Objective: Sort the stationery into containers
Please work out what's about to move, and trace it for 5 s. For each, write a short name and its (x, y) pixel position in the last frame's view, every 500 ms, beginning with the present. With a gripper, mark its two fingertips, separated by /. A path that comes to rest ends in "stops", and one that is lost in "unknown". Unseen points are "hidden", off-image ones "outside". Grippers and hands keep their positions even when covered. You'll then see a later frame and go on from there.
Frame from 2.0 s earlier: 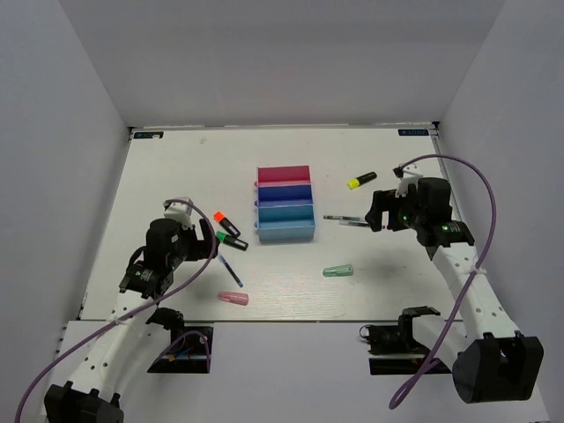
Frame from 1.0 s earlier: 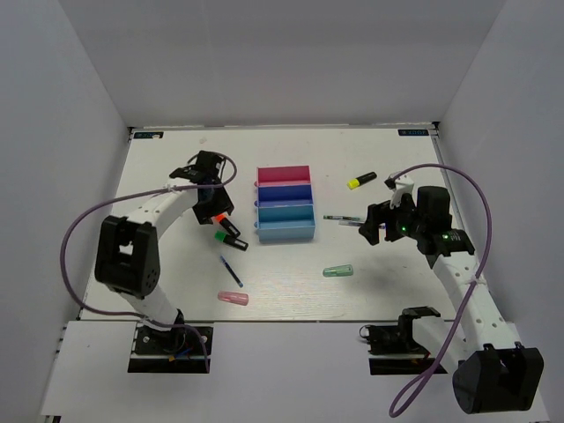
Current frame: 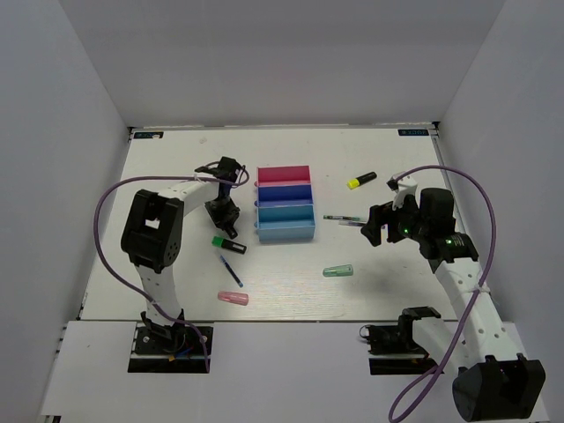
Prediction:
orange highlighter: (227, 226) (240, 174) (275, 170) (283, 163) hidden hidden hidden hidden hidden hidden hidden
green highlighter: (229, 245) (229, 245) (229, 245) (229, 245) (229, 245) (229, 245) (229, 245) (229, 245) (227, 243) (216, 230) hidden
robot's left gripper: (223, 228)/(230, 224) (235, 182)/(243, 181) (271, 170)/(276, 175) (283, 156)/(286, 163) (281, 160)/(289, 176) (255, 157)/(261, 160) (224, 232)/(233, 248) (231, 234)/(234, 254) (232, 232)/(235, 250) (219, 220)/(222, 226) (265, 167)/(268, 173)
robot's right gripper: (362, 229)/(386, 219) (364, 228)/(382, 220) (367, 227)/(372, 224) (366, 228)/(372, 225) (359, 232)/(381, 221) (360, 232)/(382, 221) (359, 233)/(380, 222) (358, 234)/(380, 225) (359, 234)/(381, 225) (361, 233)/(382, 224) (370, 229)/(370, 229)

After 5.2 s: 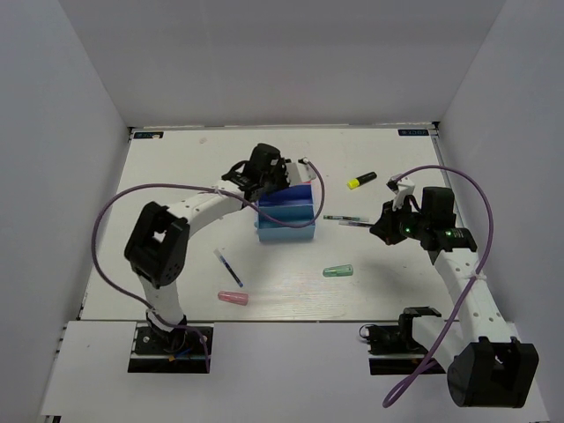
robot's left gripper: (277, 174)/(279, 181) (285, 162)/(286, 168) (283, 160)/(288, 176) (271, 162)/(274, 164) (195, 258)/(222, 259) (200, 272)/(226, 270) (199, 273)/(225, 271) (197, 275)/(223, 274) (197, 278)/(223, 276) stops
robot's right gripper: (371, 229)/(371, 229) (372, 228)/(372, 228) (363, 232)/(383, 224) (366, 226)/(378, 208) (384, 165)/(382, 145) (371, 185)/(367, 167) (355, 183)/(355, 183) (352, 161)/(352, 161) (361, 151)/(373, 137) (352, 178)/(364, 169) (359, 175)/(363, 172)

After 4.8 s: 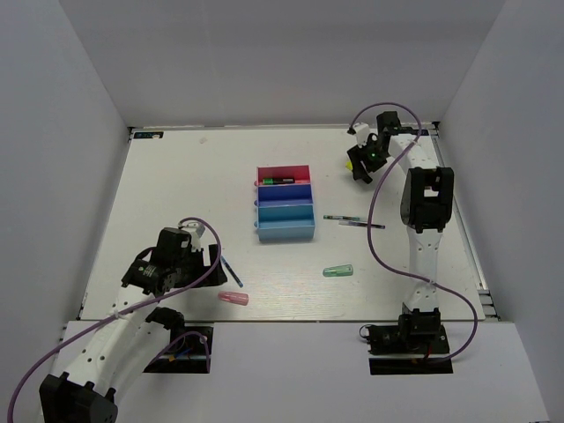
yellow highlighter: (359, 173) (359, 173) (329, 151) (291, 165) (290, 175) (290, 180) (290, 184) (290, 184) (290, 184) (290, 184) hidden
blue pen: (229, 268) (229, 268) (229, 268) (229, 268) (229, 268) (229, 268) (229, 268) (233, 266) (234, 265) (247, 216) (274, 194)
robot's left gripper: (200, 280)/(225, 278) (200, 280)/(226, 279) (202, 281)/(227, 279) (202, 281)/(227, 279) (201, 285)/(226, 279) (210, 276)/(225, 271) (222, 268)/(237, 262) (226, 271)/(237, 267) (233, 266)/(234, 266) (243, 218)/(244, 218) (277, 192)/(277, 193)
robot's right gripper: (355, 178)/(367, 171) (359, 177)/(363, 174) (328, 157)/(331, 153) (294, 166)/(294, 159) (294, 179)/(293, 173) (291, 178)/(292, 169) (310, 191)/(318, 176) (331, 202)/(341, 191) (340, 204)/(352, 192) (354, 213)/(358, 210) (355, 222)/(358, 217)

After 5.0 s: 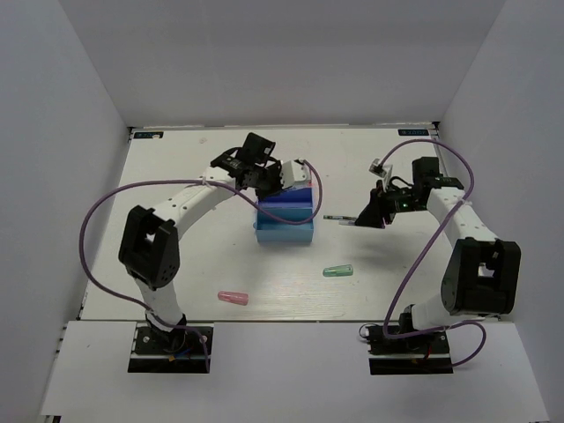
blue pen: (275, 193) (281, 202) stops
green pen: (345, 218) (345, 218) (345, 218) (345, 218) (345, 218) (345, 220) (344, 220) (323, 191) (296, 185) (287, 202) (286, 202)
purple pen: (362, 225) (362, 225) (362, 225) (362, 225) (362, 226) (361, 232) (364, 245) stops
robot's left gripper: (279, 192)/(279, 193) (288, 183)/(289, 194) (279, 183)/(281, 187) (227, 255)/(244, 271) (220, 260)/(239, 275) (219, 261)/(239, 276) (219, 262)/(239, 277) (220, 262)/(240, 276) (221, 262)/(240, 276) (220, 262)/(240, 277) (230, 270)/(230, 270)
robot's right gripper: (355, 222)/(359, 217) (360, 223)/(369, 212) (370, 223)/(372, 216) (373, 214)/(374, 206) (371, 224)/(371, 212) (357, 227)/(356, 219) (355, 221)/(355, 219) (341, 188)/(341, 186) (297, 186)/(297, 184) (297, 196)/(296, 187) (322, 202)/(322, 200)

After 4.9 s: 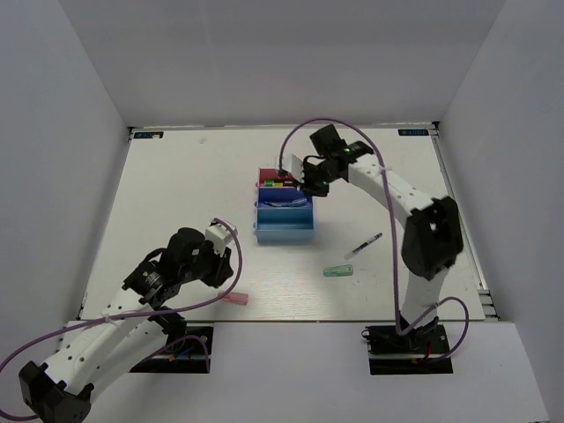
purple pen: (364, 246) (364, 246) (363, 242) (363, 241) (343, 215) (307, 192) (280, 189) (283, 199) (285, 204) stops
robot's left gripper: (228, 268)/(232, 272) (216, 270)/(237, 279) (214, 270)/(235, 279) (214, 270)/(235, 279) (214, 270)/(235, 279) (215, 273)/(235, 278) (215, 278)/(233, 278) (216, 279)/(236, 278) (226, 283)/(231, 282) (239, 276)/(245, 294) (232, 285)/(233, 302)
robot's right gripper: (306, 195)/(306, 194) (372, 259)/(364, 246) (365, 251)/(358, 240) (363, 243)/(363, 242) (353, 210)/(352, 210) (298, 192)/(297, 192) (282, 189)/(282, 189) (286, 202)/(285, 187) (293, 198)/(293, 198) (327, 228)/(328, 222) (338, 230)/(340, 224)

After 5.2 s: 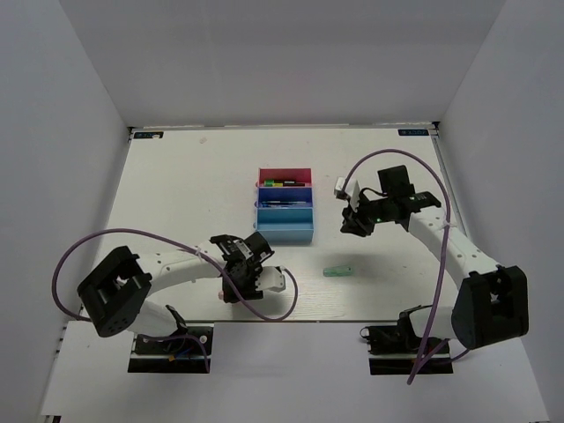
pink translucent eraser: (234, 296) (233, 293) hidden hidden (288, 217) (290, 227) stops
robot's left gripper: (235, 286)/(235, 301) (235, 289)/(235, 297) (267, 237)/(269, 244) (288, 209)/(290, 216) (285, 205)/(289, 221) (274, 212)/(278, 222) (237, 254)/(245, 265) (227, 263)/(236, 273) (226, 266)/(235, 277) (226, 268)/(235, 278) (223, 270)/(232, 280)
robot's right gripper: (341, 229)/(343, 223) (346, 228)/(350, 219) (351, 246)/(351, 246) (353, 266)/(354, 242) (353, 262)/(354, 236) (350, 275)/(343, 251) (339, 276)/(333, 257) (336, 270)/(334, 264) (345, 272)/(344, 265) (308, 225)/(307, 218) (289, 227)/(287, 211)

